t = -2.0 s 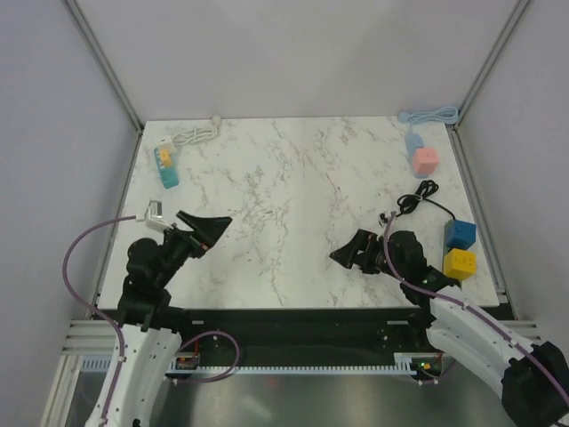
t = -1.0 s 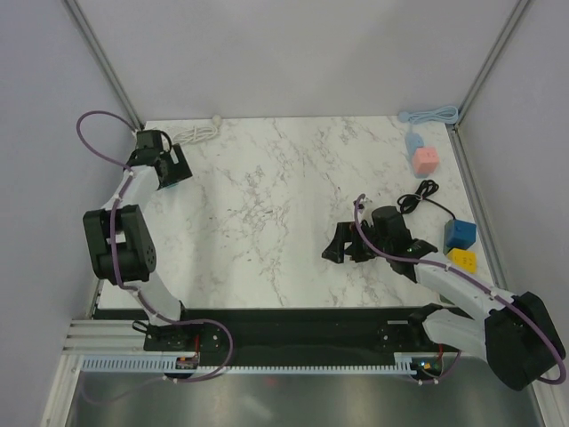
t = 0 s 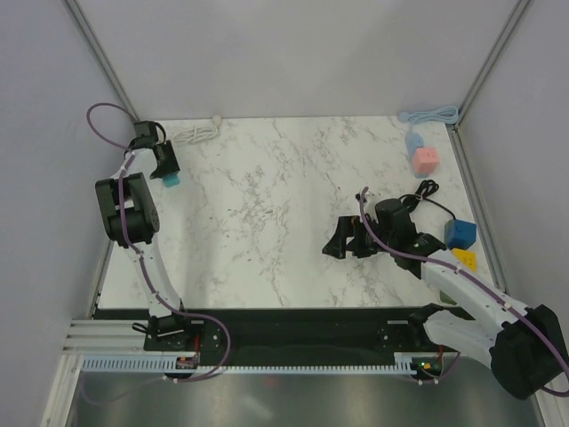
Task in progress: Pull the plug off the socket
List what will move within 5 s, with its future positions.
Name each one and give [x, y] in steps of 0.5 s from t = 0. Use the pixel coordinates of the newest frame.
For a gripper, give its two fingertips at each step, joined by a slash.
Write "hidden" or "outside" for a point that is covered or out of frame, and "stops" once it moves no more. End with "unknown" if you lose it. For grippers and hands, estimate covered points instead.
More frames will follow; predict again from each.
teal power strip: [166, 165] [171, 172] [196, 207] [231, 254] [243, 264] stops
robot's left gripper: [164, 176]/[177, 172] [166, 181]/[179, 176] [201, 222]/[215, 216] [231, 273]/[246, 266] [239, 264]/[265, 253] [225, 233]/[226, 232] [231, 243]/[232, 242] [236, 255]/[236, 255] stops
robot's right gripper: [323, 250]/[344, 247] [326, 248]/[347, 246] [330, 252]/[352, 249] [328, 257]/[349, 254] [327, 260]/[348, 255] [307, 260]/[328, 253] [267, 268]/[288, 255] [253, 256]/[273, 244] [241, 261]/[258, 249] [240, 262]/[254, 252] [238, 259]/[251, 251]

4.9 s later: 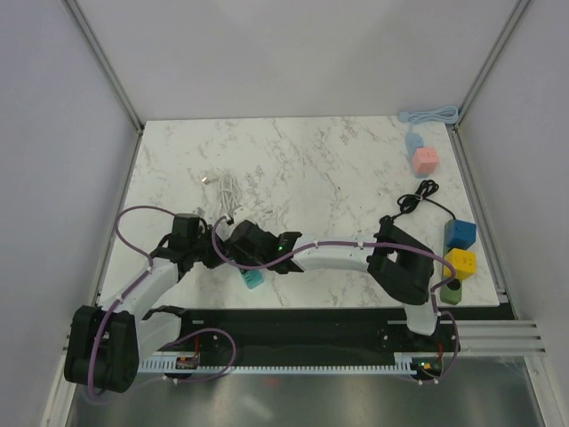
small yellow plug: hidden hidden hidden hidden hidden [318, 204] [310, 189] [298, 177] [294, 178] [297, 178] hidden
robot's left gripper: [236, 255]/[236, 255] [235, 254]/[235, 254] [235, 254]/[235, 254] [235, 254]/[235, 254] [235, 254]/[235, 254] [232, 256]/[232, 256] [235, 251]/[242, 246] [242, 250]/[249, 248] [244, 251]/[250, 248] [243, 249]/[248, 247] [235, 248]/[240, 245]
robot's right gripper: [238, 261]/[252, 251] [239, 254]/[249, 248] [239, 254]/[247, 248] [240, 253]/[248, 248] [236, 247]/[244, 242] [287, 216]/[295, 213] [312, 184]/[317, 186] [296, 164]/[301, 166] [293, 172]/[298, 173] [298, 172]/[318, 173] [293, 203]/[318, 199]

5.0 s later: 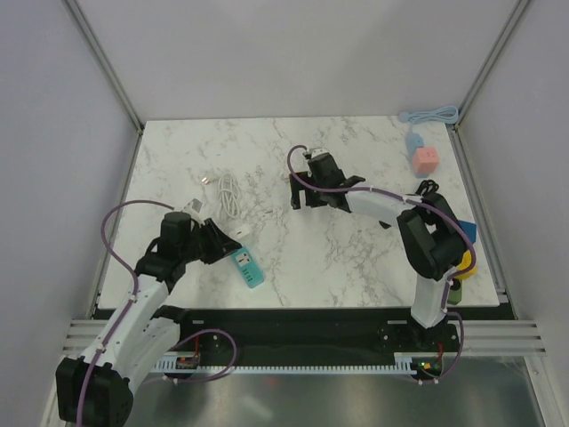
robot's left gripper: [235, 248]/[240, 245] [234, 253]/[234, 253] [241, 254]/[241, 254] [240, 255]/[240, 255] [240, 255]/[240, 255] [238, 255]/[238, 255] [237, 255]/[237, 255] [235, 257]/[235, 257] [222, 264]/[236, 252] [226, 272]/[242, 258] [231, 267]/[246, 255]
robot's right gripper: [293, 203]/[317, 199] [262, 236]/[285, 224] [236, 238]/[259, 225] [229, 240]/[252, 225] [230, 239]/[252, 225] [230, 240]/[250, 227] [230, 237]/[248, 228] [231, 237]/[247, 228] [232, 235]/[248, 227] [235, 230]/[251, 223] [235, 229]/[251, 224]

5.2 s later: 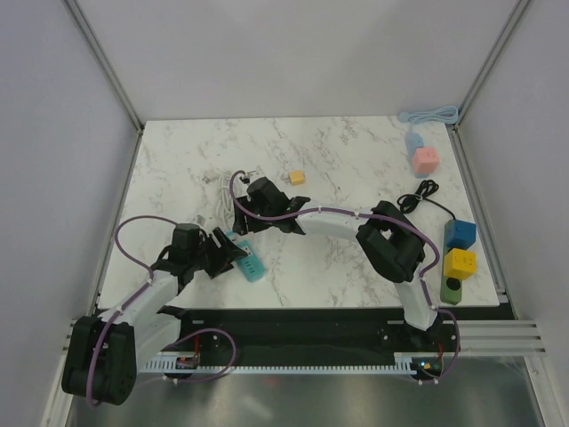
teal power strip: [245, 256] [245, 256] [245, 256] [243, 254] [240, 252] [238, 249] [236, 250] stops
white charger plug: [244, 225] [245, 224] [247, 223] [251, 222] [251, 219] [263, 203] [275, 173] [268, 172] [262, 172] stops
robot's left gripper: [232, 265]/[246, 254] [238, 259]/[243, 254] [236, 259]/[242, 253] [234, 258]/[239, 253] [230, 254]/[236, 249] [227, 254]/[233, 248] [227, 254]/[233, 248] [227, 254]/[233, 248] [227, 254]/[232, 248] [227, 254]/[233, 248] [221, 267]/[234, 254]
robot's right gripper: [235, 229]/[251, 224] [236, 228]/[252, 224] [238, 228]/[253, 224] [241, 227]/[256, 225] [240, 221]/[256, 217] [258, 196]/[274, 194] [266, 185]/[281, 183] [260, 185]/[275, 182] [256, 180]/[271, 178] [251, 169]/[274, 167] [260, 181]/[283, 177]

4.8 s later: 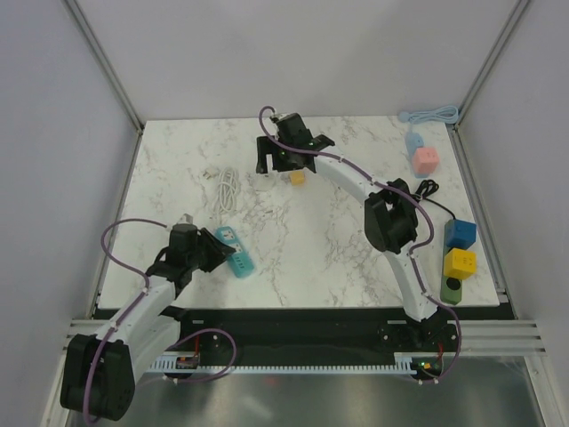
robot's left gripper: [226, 257]/[233, 250] [217, 267]/[231, 253] [215, 250]/[228, 239] [213, 246]/[226, 237] [226, 243]/[239, 236] [260, 253]/[273, 251] [271, 255]/[281, 255] [277, 259]/[286, 262] stops
robot's right gripper: [258, 171]/[281, 168] [266, 191]/[275, 190] [257, 184]/[262, 184] [257, 159]/[264, 158] [288, 174]/[311, 172] [402, 188]/[433, 201] [466, 215]/[491, 239] [446, 226]/[470, 247] [449, 228]/[473, 249] [449, 229]/[475, 247] [451, 227]/[478, 242]

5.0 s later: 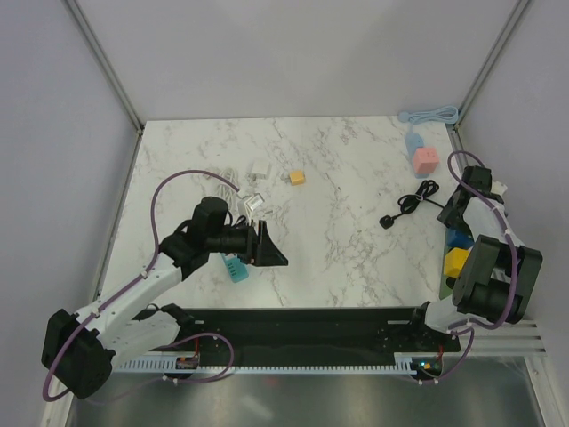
green power strip: [452, 262] [451, 262] [444, 260] [420, 258] [391, 250] [381, 249] [380, 249] [379, 250] [376, 252] [368, 255] [367, 255]
blue cube adapter: [460, 235] [459, 234] [451, 233] [421, 230] [384, 226] [372, 224] [372, 223] [373, 223] [370, 225] [365, 226] [365, 226]
yellow cube adapter: [459, 262] [458, 262] [451, 261] [422, 259] [377, 252] [363, 249] [363, 249] [363, 249] [360, 250] [354, 252] [352, 252]
robot's left gripper: [277, 258]/[288, 262] [277, 259]/[287, 262] [277, 259]/[287, 262] [277, 258]/[288, 262] [278, 258]/[288, 261] [281, 260]/[292, 263] [303, 268]/[315, 273] [309, 268]/[322, 272] [326, 249]/[344, 253] [336, 250]/[359, 257] [340, 250]/[359, 255]
robot's right gripper: [451, 227]/[479, 243] [451, 222]/[477, 236] [445, 222]/[467, 233] [415, 217]/[435, 230] [397, 200]/[397, 200] [391, 200]/[402, 209] [387, 209]/[407, 222] [385, 215]/[394, 221] [381, 215]/[388, 221] [371, 217]/[375, 223] [372, 218]/[376, 223]

